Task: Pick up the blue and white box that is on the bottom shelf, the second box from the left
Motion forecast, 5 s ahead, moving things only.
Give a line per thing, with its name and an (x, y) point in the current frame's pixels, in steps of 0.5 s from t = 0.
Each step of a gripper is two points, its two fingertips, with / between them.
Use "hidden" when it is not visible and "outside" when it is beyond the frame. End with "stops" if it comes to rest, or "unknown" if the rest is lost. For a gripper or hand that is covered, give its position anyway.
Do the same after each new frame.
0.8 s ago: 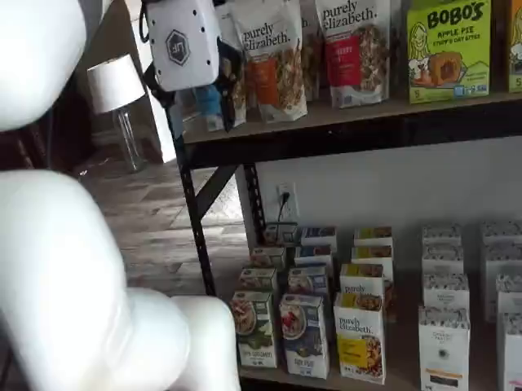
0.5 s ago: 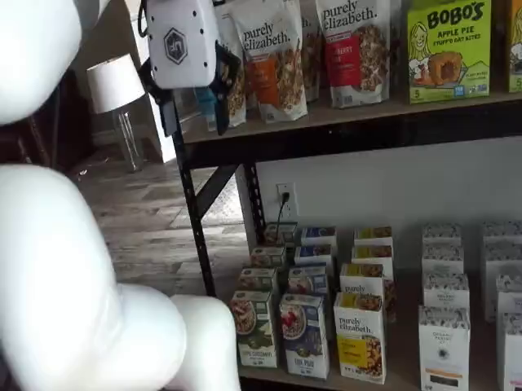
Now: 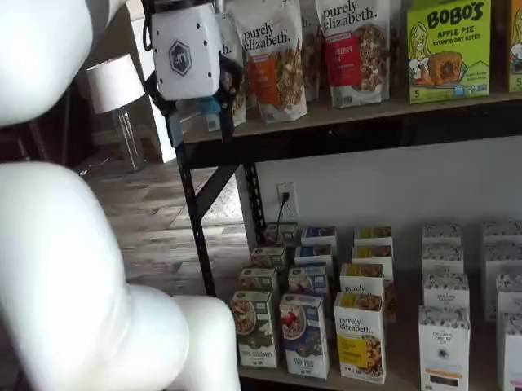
gripper: (177, 138)/(224, 135) (194, 161)/(239, 157) (208, 185)/(250, 180) (218, 216)/(258, 214) (225, 242)/(263, 242) (234, 261)/(269, 261) (242, 272)/(276, 272) (242, 282)/(275, 284) (248, 293)/(279, 293) (256, 300)/(287, 301) (263, 301)/(293, 301)

